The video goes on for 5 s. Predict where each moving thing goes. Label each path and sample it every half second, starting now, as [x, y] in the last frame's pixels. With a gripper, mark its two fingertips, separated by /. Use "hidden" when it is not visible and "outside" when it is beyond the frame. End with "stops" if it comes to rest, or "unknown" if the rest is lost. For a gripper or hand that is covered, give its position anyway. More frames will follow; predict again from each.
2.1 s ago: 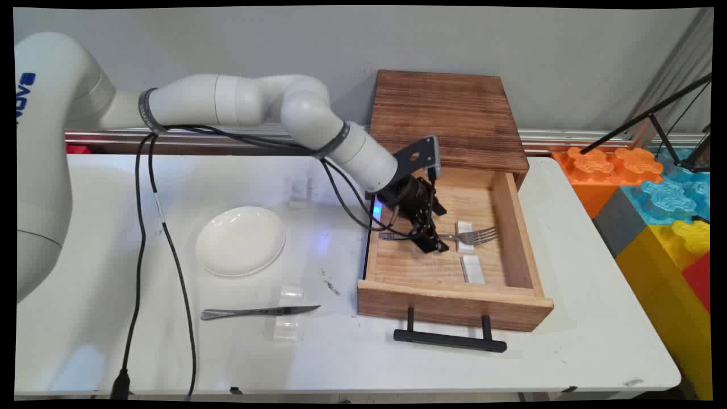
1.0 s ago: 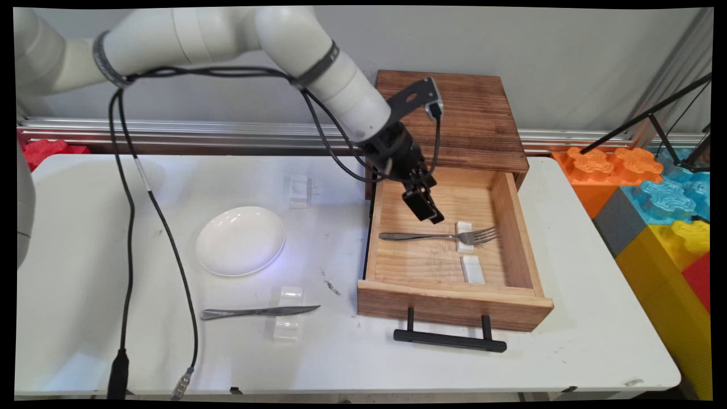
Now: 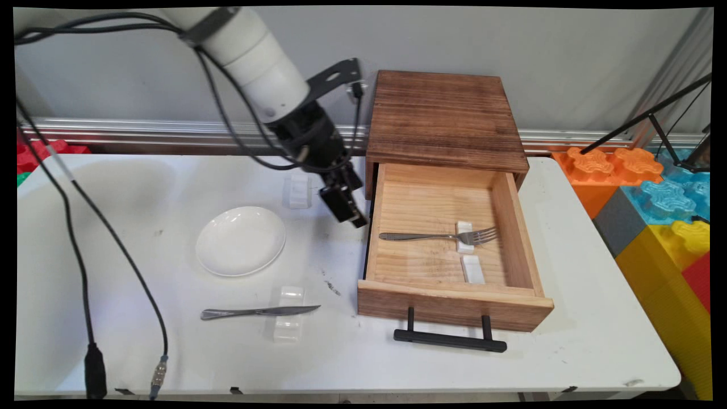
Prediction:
black robot gripper: [362, 224]/[359, 185] [319, 237]/[318, 197] [281, 257]/[284, 216] [256, 284]/[262, 241] [245, 306]/[255, 261] [245, 321]/[255, 274] [248, 331]/[258, 283] [254, 332]/[263, 288] [259, 327]/[266, 295] [262, 313]/[265, 305] [259, 306]/[261, 298]

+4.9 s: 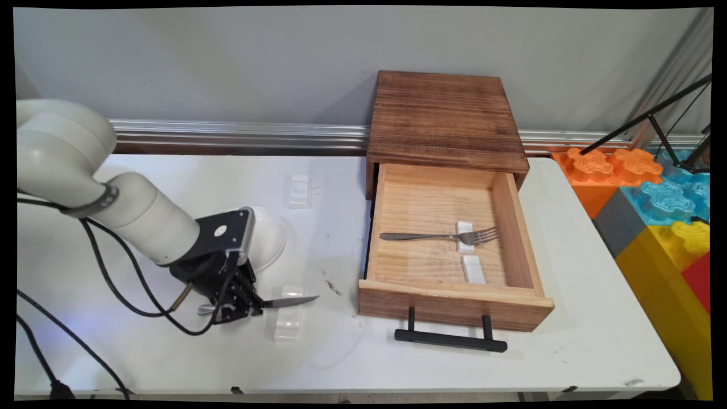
silver table knife: [258, 304] [261, 285] [279, 259] [307, 239] [350, 233] [390, 236] [426, 240] [443, 248] [460, 256] [458, 263] [452, 268]
black robot gripper: [260, 310]/[262, 302] [263, 291]/[265, 282] [281, 266]/[282, 257] [308, 246]/[308, 237] [350, 240]/[350, 231] [388, 243]/[387, 234] [423, 246]/[422, 237] [441, 254]/[440, 245] [459, 261]/[458, 252] [456, 270]/[455, 261] [451, 274]/[449, 265]

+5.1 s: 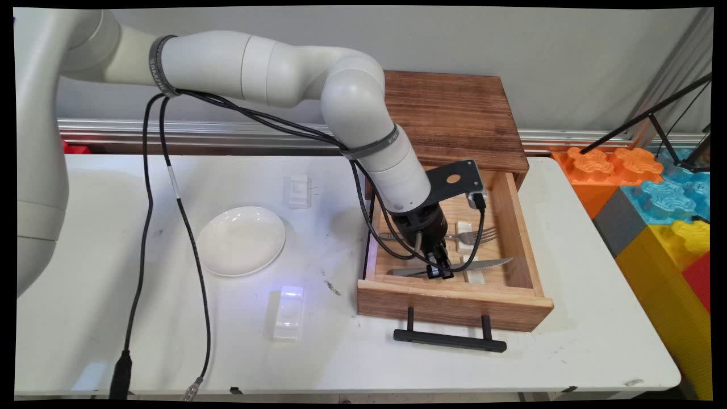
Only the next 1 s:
silver table knife: [451, 268] [446, 276] [441, 283]

